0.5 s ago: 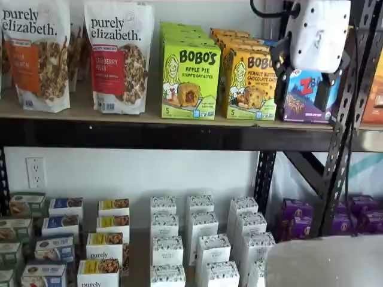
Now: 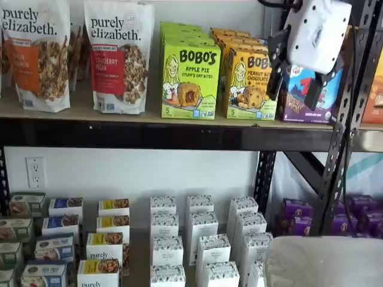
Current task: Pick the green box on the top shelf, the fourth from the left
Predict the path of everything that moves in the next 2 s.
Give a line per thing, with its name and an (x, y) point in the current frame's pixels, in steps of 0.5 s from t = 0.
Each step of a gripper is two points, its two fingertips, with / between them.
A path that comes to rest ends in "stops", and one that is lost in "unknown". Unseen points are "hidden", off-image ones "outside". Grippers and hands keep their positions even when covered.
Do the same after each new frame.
white gripper with black fingers: (272, 99)/(311, 109) (262, 94)/(300, 103) (251, 90)/(288, 99) (243, 83)/(280, 92) (239, 77)/(275, 84)

